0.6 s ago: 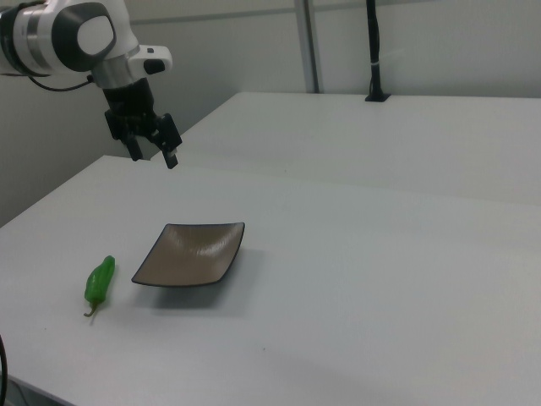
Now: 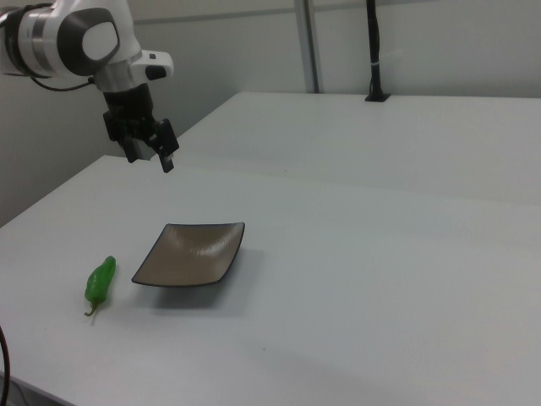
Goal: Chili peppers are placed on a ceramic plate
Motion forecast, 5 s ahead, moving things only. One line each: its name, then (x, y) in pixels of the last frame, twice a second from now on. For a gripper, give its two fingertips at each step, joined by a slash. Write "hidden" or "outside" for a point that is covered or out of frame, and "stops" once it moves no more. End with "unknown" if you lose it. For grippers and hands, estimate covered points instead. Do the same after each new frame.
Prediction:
green chili pepper: (100, 282) (100, 282) (100, 282) (100, 282) (100, 282) (100, 282) (100, 282) (101, 259) (102, 232) (106, 208) (136, 216)
gripper: (168, 170)/(136, 162) (119, 181)/(85, 176) (92, 219)/(57, 215) (102, 247)/(69, 242) (111, 269)/(78, 267) (119, 281)/(86, 281) (114, 286)/(95, 287) (111, 285)/(98, 285) (105, 249)/(92, 249) (118, 212)/(105, 211) (158, 205)/(146, 204)

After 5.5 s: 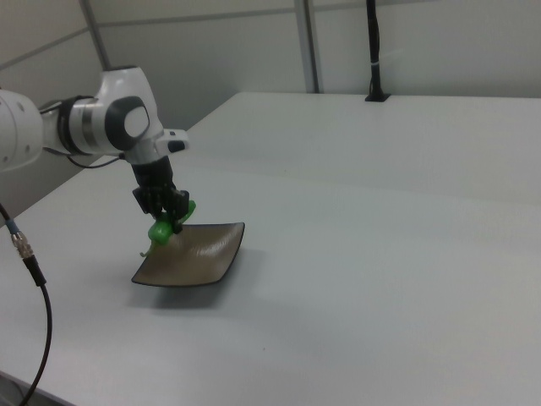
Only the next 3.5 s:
green chili pepper: (169, 225) (176, 235) (184, 244) (187, 247) (189, 249) stops
gripper: (179, 232)/(166, 230) (187, 247)/(176, 244) (192, 254)/(181, 251) (198, 255)/(176, 248) (198, 236)/(171, 227) (175, 185)/(150, 174) (182, 168)/(154, 157) (199, 166)/(164, 160)

